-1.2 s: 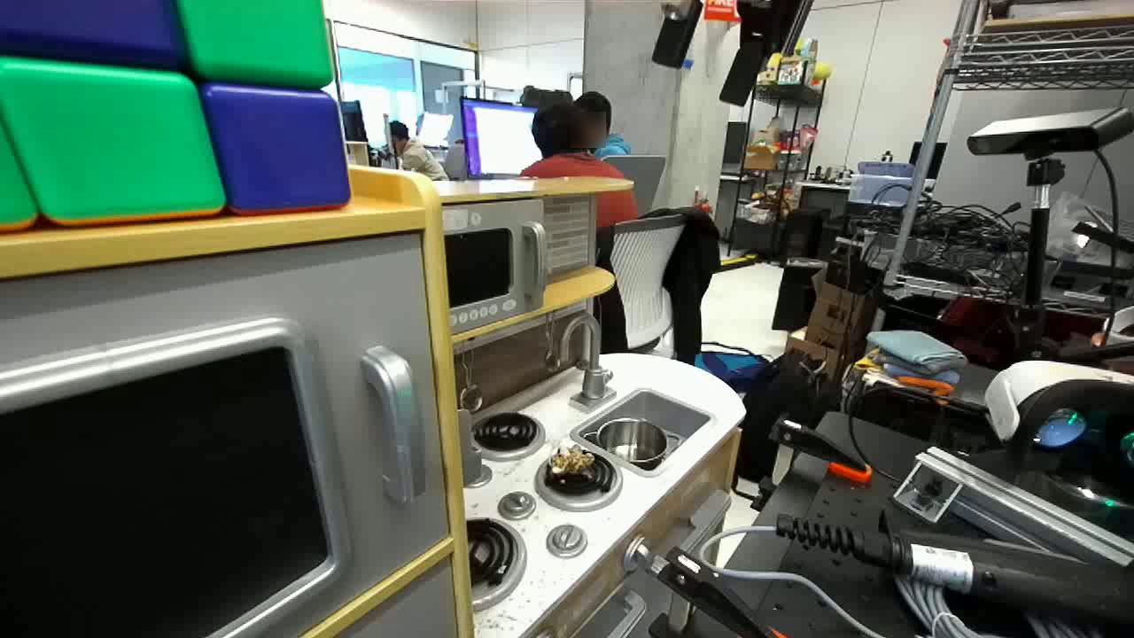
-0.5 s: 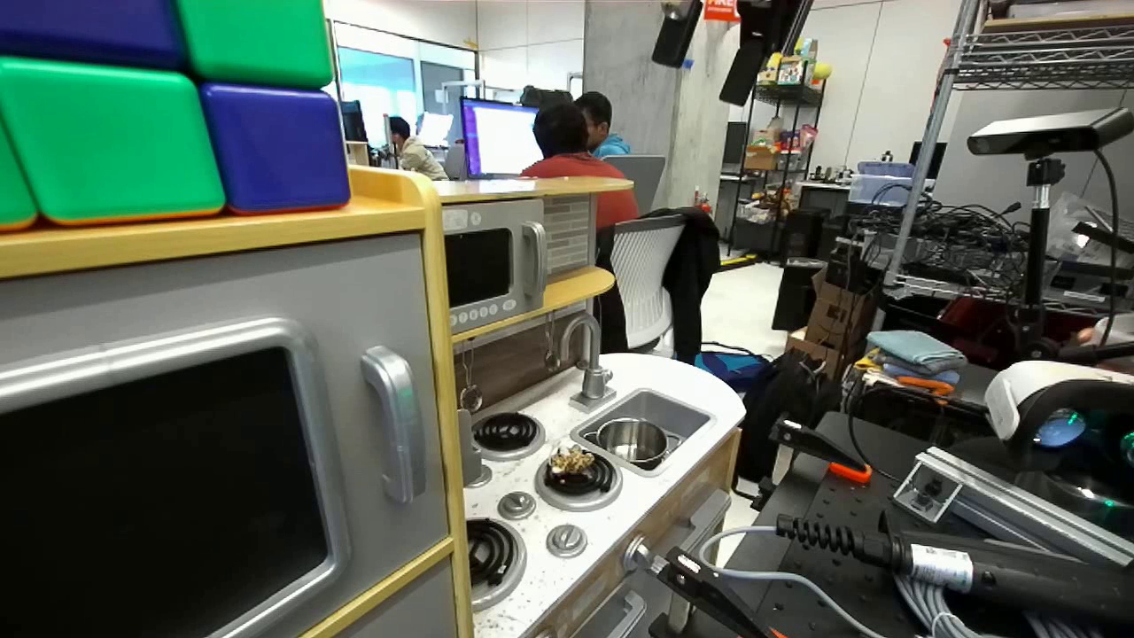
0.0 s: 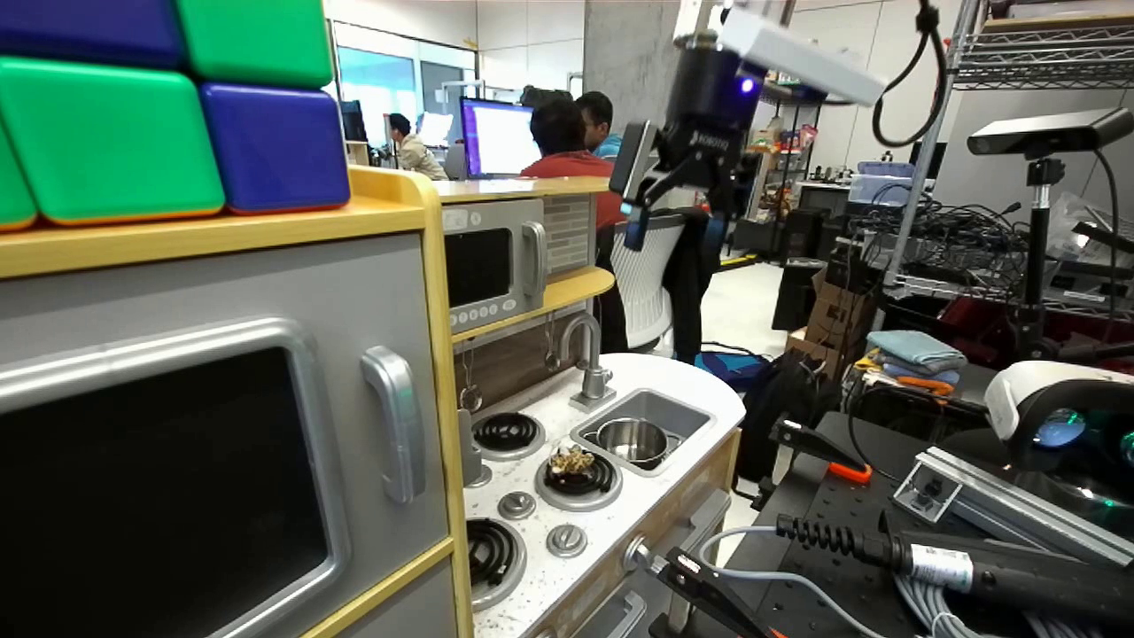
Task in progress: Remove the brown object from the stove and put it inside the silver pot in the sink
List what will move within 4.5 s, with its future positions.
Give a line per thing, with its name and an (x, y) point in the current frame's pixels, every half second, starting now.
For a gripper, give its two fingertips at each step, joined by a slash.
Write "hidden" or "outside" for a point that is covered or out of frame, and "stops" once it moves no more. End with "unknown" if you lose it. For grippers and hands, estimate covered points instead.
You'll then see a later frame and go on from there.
small brown object: (571, 463) (571, 463) (571, 463) (569, 462) (563, 459) (557, 457) (566, 427) (587, 407) (606, 425) (625, 443)
gripper: (707, 258)/(636, 252) (668, 346)/(602, 346) (663, 353)/(597, 354) (651, 414)/(590, 418) (605, 455)/(551, 454) (577, 471)/(539, 468) (565, 441)/(549, 439) (627, 401)/(622, 401) (673, 407)/(653, 407) (677, 384)/(629, 384)

